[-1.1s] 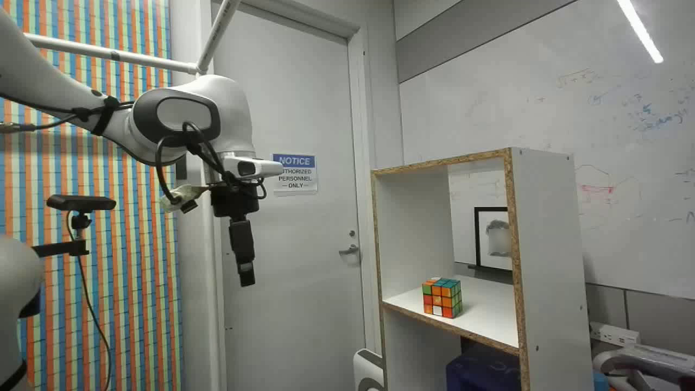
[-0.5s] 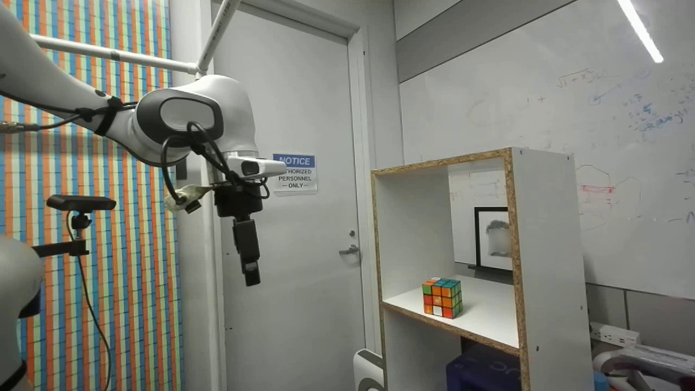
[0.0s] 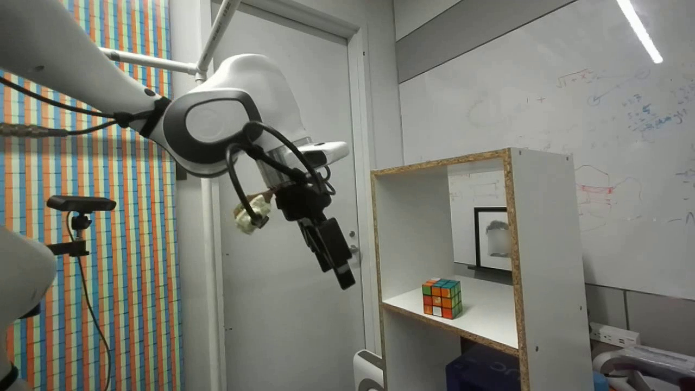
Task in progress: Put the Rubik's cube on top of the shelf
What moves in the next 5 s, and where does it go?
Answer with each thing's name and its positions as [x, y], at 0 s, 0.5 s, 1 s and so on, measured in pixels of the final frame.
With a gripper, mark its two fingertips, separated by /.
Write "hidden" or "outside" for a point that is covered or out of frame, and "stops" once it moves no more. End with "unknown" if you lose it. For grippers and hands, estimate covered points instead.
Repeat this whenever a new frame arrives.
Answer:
Rubik's cube: [442, 298] [442, 298] [443, 298] [445, 299] [445, 300] [414, 293] [390, 217] [403, 133] [438, 95] [462, 121] [450, 147]
gripper: [348, 284]/[329, 270] [405, 316]/[376, 298] [432, 307]/[401, 294] [462, 305]/[430, 295] [461, 305]/[439, 297] [423, 310]/[403, 299] [400, 225]/[384, 216] [394, 101]/[383, 96] [453, 104]/[443, 100] [470, 117]/[463, 117] [463, 125]/[456, 123]

